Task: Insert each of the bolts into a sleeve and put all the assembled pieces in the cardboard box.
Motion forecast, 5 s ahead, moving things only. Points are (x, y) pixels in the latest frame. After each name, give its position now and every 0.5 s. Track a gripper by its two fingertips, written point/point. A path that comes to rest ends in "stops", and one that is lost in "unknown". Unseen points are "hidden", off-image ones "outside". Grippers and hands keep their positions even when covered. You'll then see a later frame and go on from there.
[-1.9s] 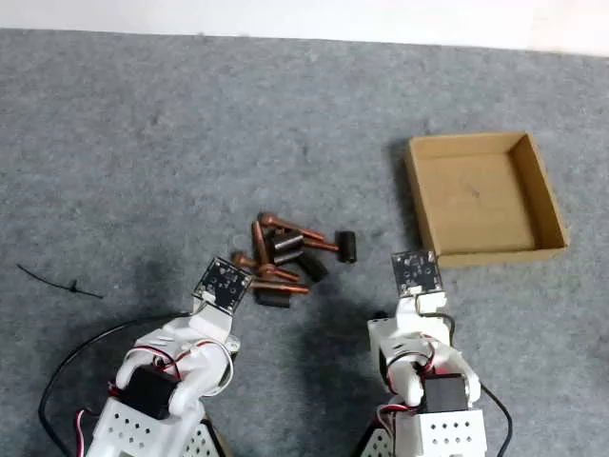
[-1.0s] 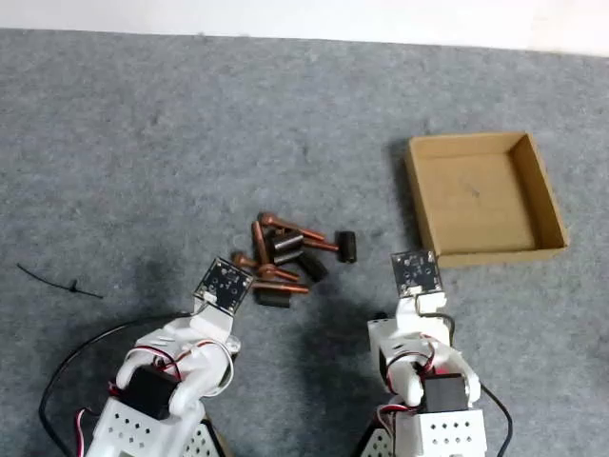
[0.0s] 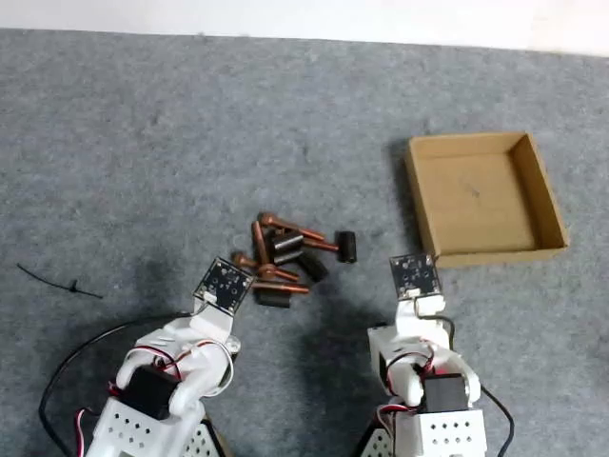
left gripper: (202, 328)/(211, 333) (196, 326)/(206, 331) (123, 289)/(134, 289) (162, 240)/(174, 242) (184, 246)/(195, 248) (187, 248)/(198, 249) stops
right gripper: (380, 323)/(390, 323) (380, 325)/(390, 325) (380, 325)/(390, 325) (380, 325)/(390, 325) (424, 315)/(435, 316) (369, 277)/(387, 273) (351, 265)/(375, 259) (340, 258)/(370, 251) (330, 251)/(365, 242) (334, 246)/(362, 241) (344, 245)/(366, 242)

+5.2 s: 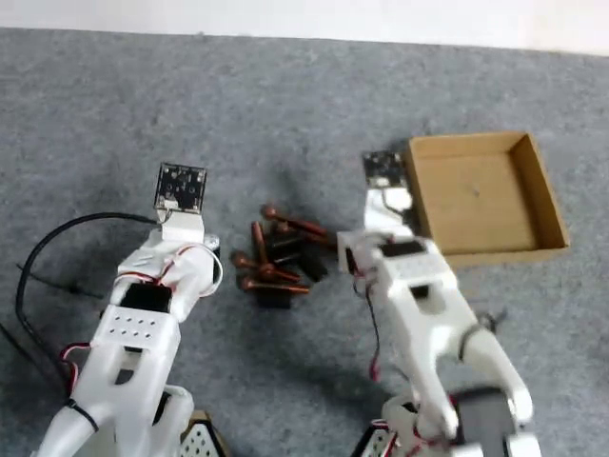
copper bolt: (262, 250) (262, 250) (262, 250) (262, 250) (262, 250) (260, 253) (253, 264) (250, 267) stops
copper bolt: (265, 268) (265, 268) (265, 268) (265, 268) (265, 268) (264, 271) (260, 282) stops
copper bolt: (273, 286) (273, 286) (273, 286) (273, 286) (273, 286) (273, 288) (273, 296) stops
black sleeve: (272, 298) (272, 298) (272, 298) (272, 298) (272, 298) (272, 300) (272, 307) stops
left gripper: (187, 250)/(198, 252) (204, 244)/(242, 240) (226, 241)/(263, 238) (233, 247)/(268, 241) (237, 254)/(269, 244) (240, 259)/(272, 245) (240, 266)/(267, 256) (233, 265)/(257, 255) (215, 255)/(244, 242) (218, 264)/(254, 247) (224, 268)/(259, 251)

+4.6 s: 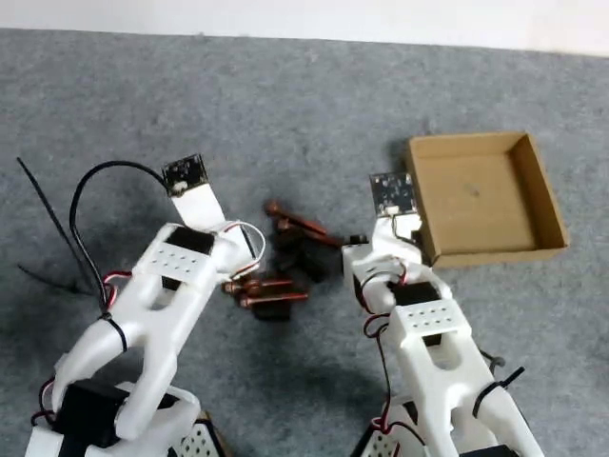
copper bolt: (248, 267) (248, 268) (248, 269) (249, 269) (245, 270) (231, 270) hidden hidden hidden (143, 261) (152, 269)
left gripper: (220, 267)/(257, 248) (225, 268)/(259, 252) (230, 270)/(262, 256) (235, 271)/(262, 260) (235, 268)/(252, 263) (208, 263)/(224, 262) (189, 256)/(202, 264) (175, 255)/(183, 269) (140, 251)/(146, 265) (128, 248)/(148, 256) (128, 254)/(166, 244)

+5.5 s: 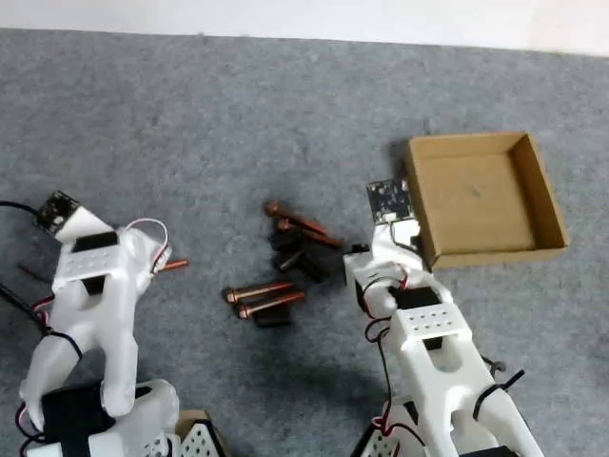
black sleeve: (360, 256) (360, 256) (360, 256) (360, 256) (356, 258) (330, 260) (295, 262) (286, 271) (278, 276) stops
copper bolt: (152, 269) (152, 269) (151, 269) (150, 268) (162, 262) (184, 243) (203, 225) (219, 215) (221, 216) (228, 220) (231, 223)
left gripper: (128, 274)/(156, 244) (133, 278)/(159, 244) (139, 277)/(157, 252) (143, 274)/(155, 260) (158, 268)/(169, 256) (181, 249)/(192, 239) (200, 229)/(212, 219) (217, 220)/(229, 208) (219, 221)/(232, 209) (225, 223)/(237, 212) (229, 226)/(241, 214)
right gripper: (350, 254)/(370, 250) (350, 254)/(370, 250) (350, 254)/(370, 250) (350, 254)/(370, 250) (346, 256)/(366, 251) (318, 259)/(339, 251) (283, 264)/(302, 252) (272, 272)/(291, 259) (265, 278)/(283, 264) (262, 277)/(280, 262) (261, 276)/(279, 261)

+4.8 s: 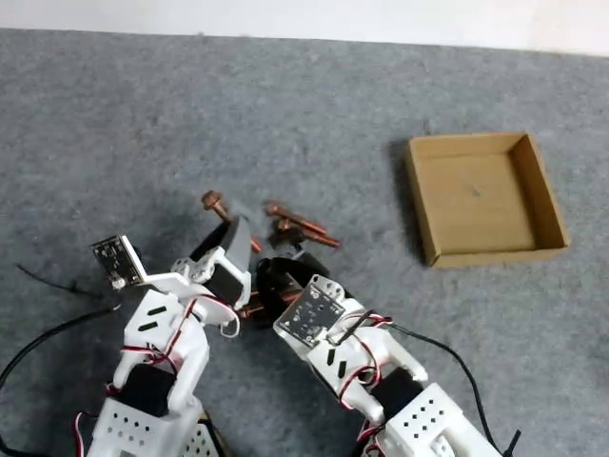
black sleeve: (274, 274) (274, 274) (274, 274) (274, 274) (274, 274) (277, 272) (277, 272) (278, 274) (278, 277) (292, 278) (290, 268)
copper bolt: (231, 222) (232, 225) (232, 228) (232, 230) (236, 238) (237, 238) (246, 235) (254, 249) (262, 261) (288, 275) (293, 271)
left gripper: (228, 225)/(241, 213) (229, 227)/(241, 216) (229, 230)/(242, 218) (229, 232)/(243, 221) (232, 239)/(245, 228) (232, 239)/(245, 228) (239, 237)/(253, 227) (246, 248)/(263, 239) (250, 256)/(267, 248) (249, 267)/(294, 257) (203, 247)/(263, 209)
right gripper: (261, 276)/(279, 261) (261, 276)/(279, 261) (261, 276)/(279, 261) (261, 276)/(279, 261) (261, 276)/(279, 261) (264, 274)/(282, 258) (264, 274)/(282, 258) (265, 276)/(285, 260) (267, 279)/(286, 262) (280, 283)/(300, 266) (276, 268)/(295, 251)

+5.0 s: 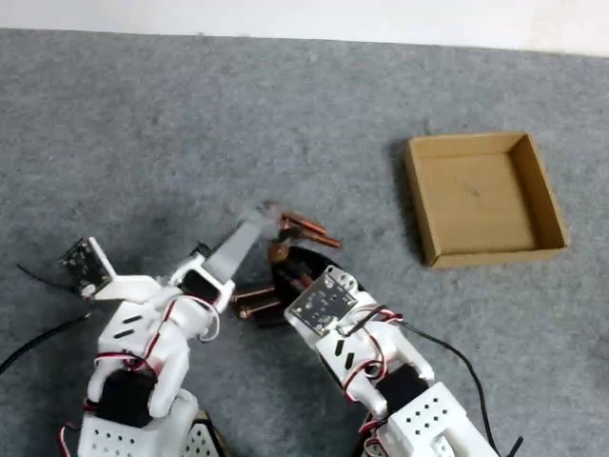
black sleeve: (290, 268) (315, 252) (346, 243) (404, 234) (451, 174) hidden hidden hidden hidden (463, 209) (463, 209)
copper bolt: (293, 271) (318, 256) (348, 247) (404, 238) (452, 184) (459, 206) hidden hidden hidden (458, 215) (458, 215)
left gripper: (203, 247)/(263, 209) (200, 242)/(247, 211) (195, 234)/(208, 229) (197, 234)/(208, 234) (198, 230)/(209, 231) stops
right gripper: (276, 268)/(295, 251) (303, 249)/(323, 237) (332, 239)/(354, 228) (392, 229)/(416, 227) (440, 174)/(464, 180) (450, 197)/(474, 210) (439, 201)/(474, 216) (396, 218)/(439, 219) (354, 235)/(404, 223) (328, 247)/(382, 226) (328, 251)/(378, 230)

